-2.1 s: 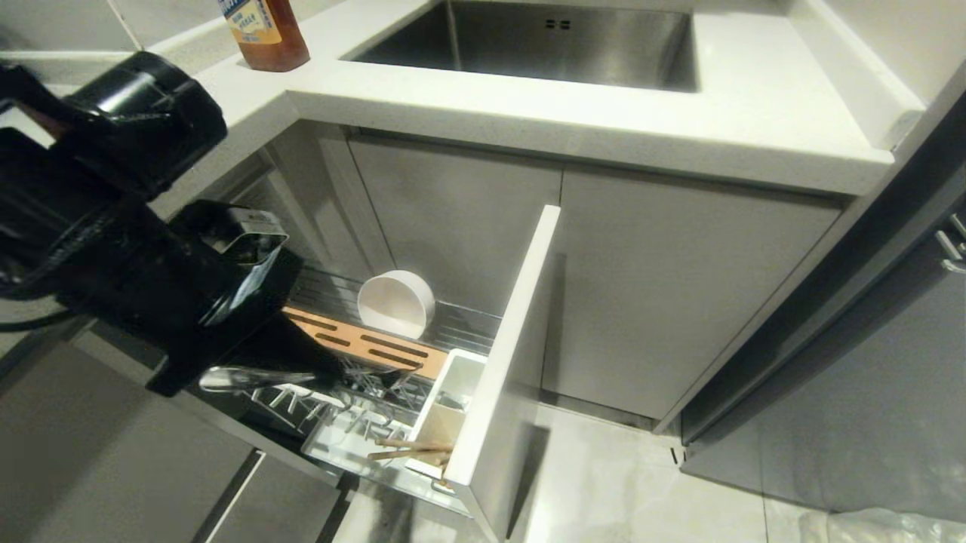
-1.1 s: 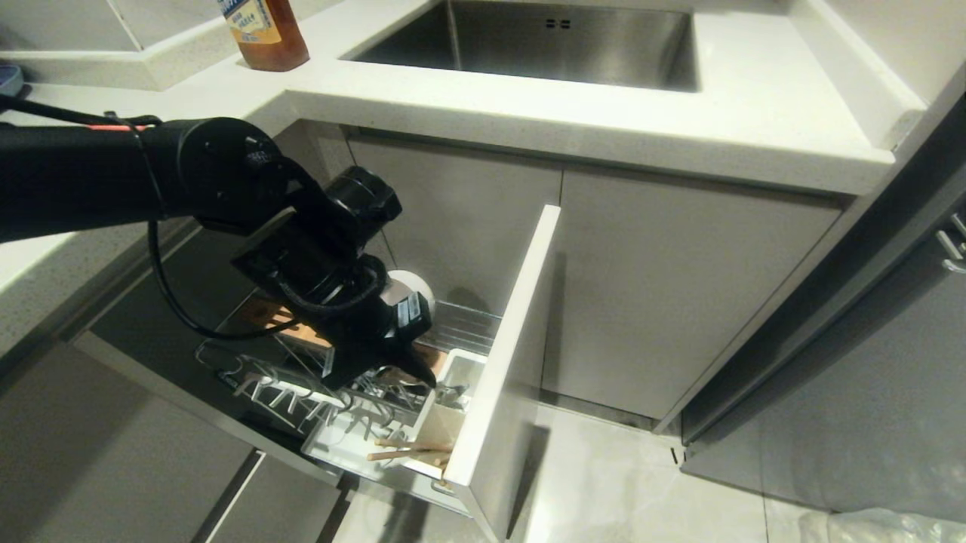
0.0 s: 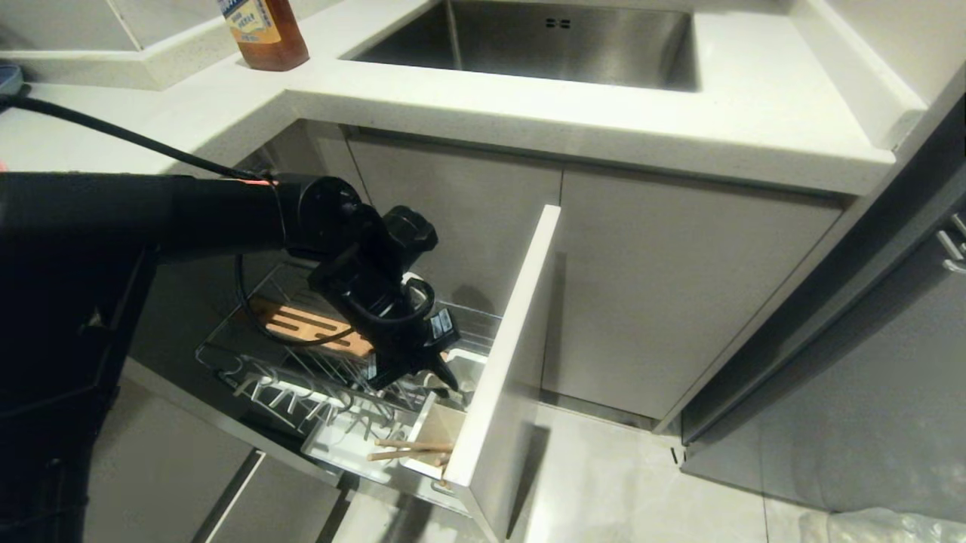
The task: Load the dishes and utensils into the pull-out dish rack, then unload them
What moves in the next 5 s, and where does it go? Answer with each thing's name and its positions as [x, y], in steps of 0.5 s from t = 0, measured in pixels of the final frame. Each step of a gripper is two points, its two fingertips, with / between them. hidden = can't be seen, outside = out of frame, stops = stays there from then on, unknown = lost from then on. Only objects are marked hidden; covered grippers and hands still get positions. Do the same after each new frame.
pink plate: [2, 169] [3, 187] hidden [3, 196] hidden [3, 196] stops
robot's left gripper: [448, 391]/[450, 390] [436, 400]/[464, 384] [410, 393]/[466, 358] [390, 364]/[411, 351] [294, 298]/[295, 297] [42, 189]/[44, 188] outside outside outside/[25, 162] outside/[37, 171] outside/[6, 183]

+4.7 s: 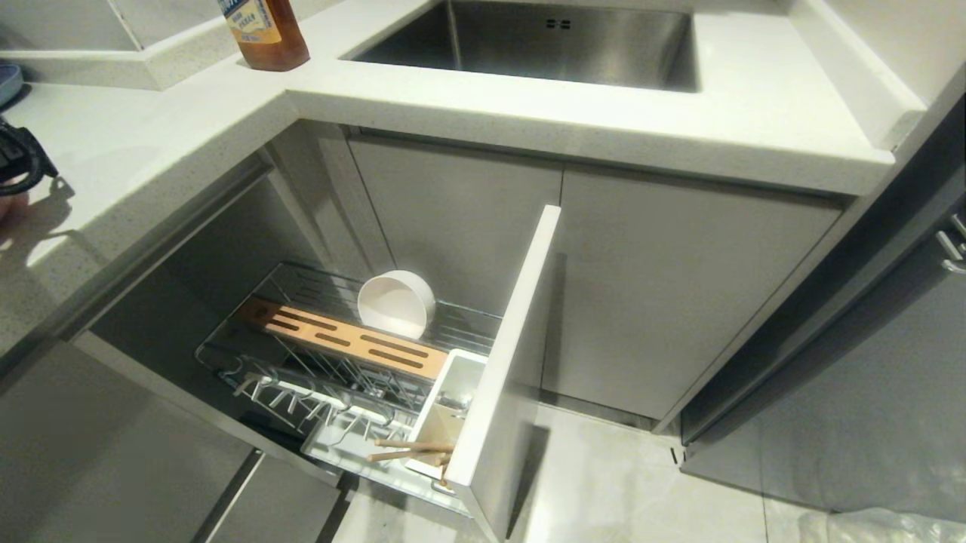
pink plate: [3, 196] [2, 206] hidden hidden hidden [45, 92] [157, 143] [268, 247] [314, 301] [332, 332] [341, 347]
robot's left gripper: outside/[34, 175] outside outside outside outside outside outside [233, 154]/[233, 150] [276, 213]/[276, 210] [299, 249]/[300, 246] [320, 269]/[321, 267]

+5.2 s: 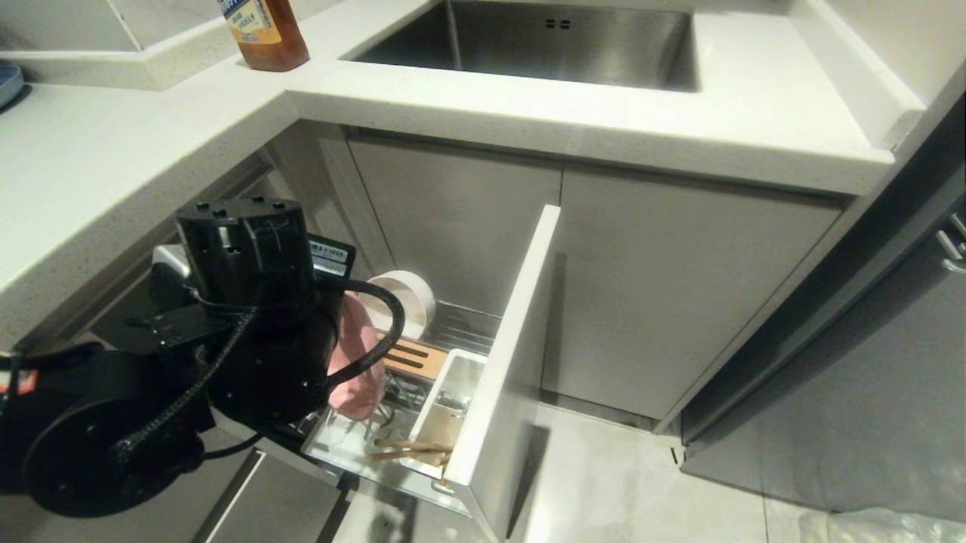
robot's left gripper: [323, 266]/[324, 264] [322, 255]/[322, 252] [327, 259]/[328, 257] [332, 275]/[333, 273] [338, 285]/[339, 283] [335, 292]/[336, 290] [343, 298]/[344, 297] [349, 308]/[350, 306] [355, 315]/[356, 313] [357, 318]/[360, 313] [345, 337]/[374, 292]

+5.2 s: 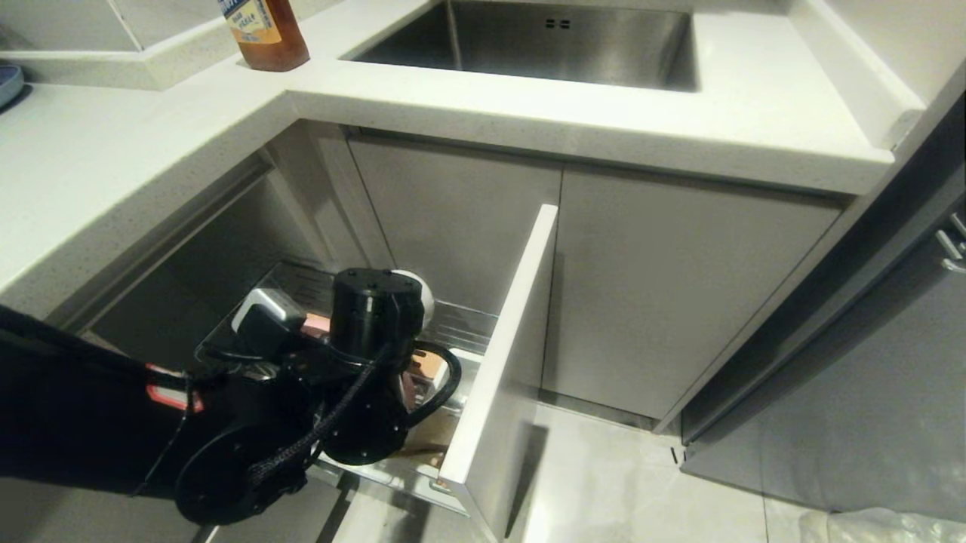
robot's left gripper: [342, 342]/[378, 290] [307, 363]/[364, 300] [264, 312]/[277, 299] [73, 165]/[75, 163] outside outside outside outside outside outside outside

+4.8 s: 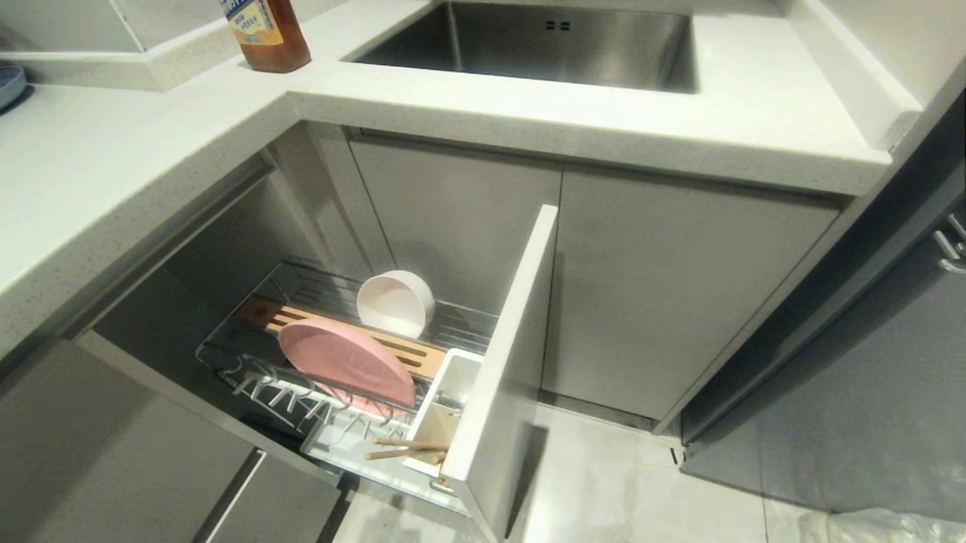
robot's left gripper: outside outside outside outside [141, 210]/[142, 208] [258, 319]/[259, 318] [280, 375]/[306, 343] [293, 398]/[343, 336] [302, 398]/[356, 330] [306, 401]/[359, 331] [319, 390]/[364, 327]

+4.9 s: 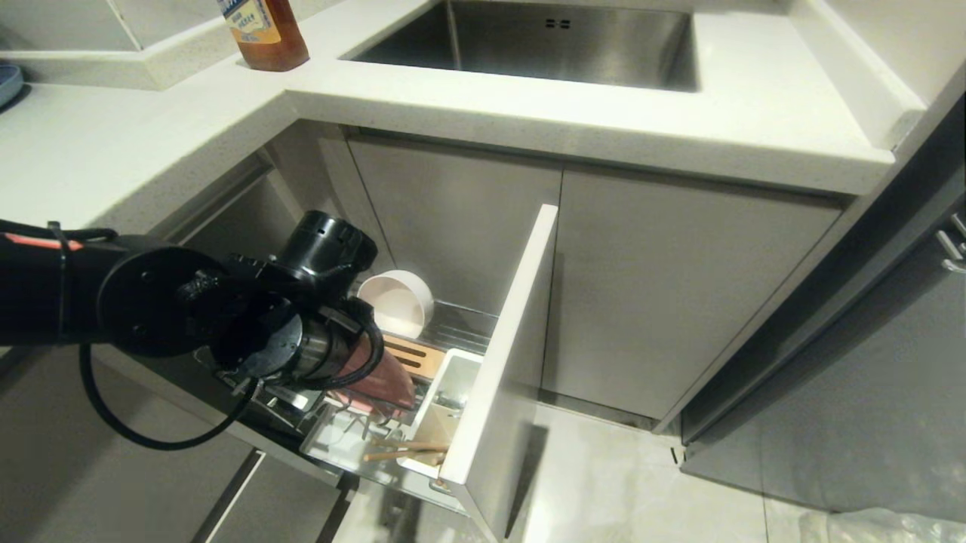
pink plate: [346, 365] [345, 368] [341, 360] [335, 333] [280, 248] [139, 103] hidden hidden hidden hidden [3, 181]
robot's left gripper: [315, 394]/[365, 326] [352, 347]/[356, 341] [349, 340]/[354, 333] [336, 305]/[341, 296] [283, 229]/[290, 218] outside outside outside outside outside outside

